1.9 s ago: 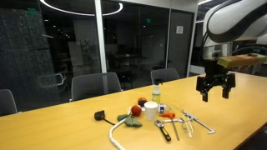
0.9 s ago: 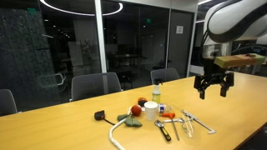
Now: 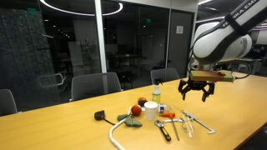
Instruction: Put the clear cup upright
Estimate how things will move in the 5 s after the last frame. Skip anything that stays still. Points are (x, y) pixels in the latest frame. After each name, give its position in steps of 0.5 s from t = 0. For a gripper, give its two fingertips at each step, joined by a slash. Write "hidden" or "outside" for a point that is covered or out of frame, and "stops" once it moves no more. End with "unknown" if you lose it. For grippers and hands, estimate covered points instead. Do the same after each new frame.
clear plastic cup: (189, 128) (189, 128) (189, 128) (189, 128) (189, 127) (189, 123) (190, 116) hidden hidden hidden hidden
gripper: (202, 101)/(184, 100) (197, 110)/(180, 108) (198, 118)/(181, 117) (200, 122)/(184, 121) (197, 126)/(182, 125) (191, 125)/(184, 124) (192, 113)/(188, 112) (196, 106)/(193, 106) (199, 110)/(196, 109) (206, 109)/(202, 108) (209, 109)/(205, 108)

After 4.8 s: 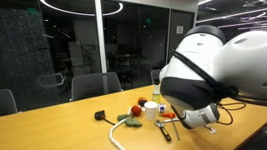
plastic bottle with blue label: (164, 109) hidden hidden hidden hidden hidden hidden (159, 111) stops
gripper: (209, 109)/(205, 108) (209, 109)/(205, 108) (212, 109)/(208, 108) (213, 109)/(209, 108) (212, 116)/(201, 113) (212, 118)/(198, 114) (205, 119)/(191, 115) (198, 118)/(183, 115) (196, 111)/(180, 109) (195, 113)/(179, 110) (194, 103)/(177, 98)

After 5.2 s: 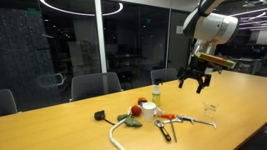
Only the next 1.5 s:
gripper: (198, 93)/(181, 89) (209, 78)/(191, 75) (214, 75)/(196, 74) (215, 76)/(196, 75)

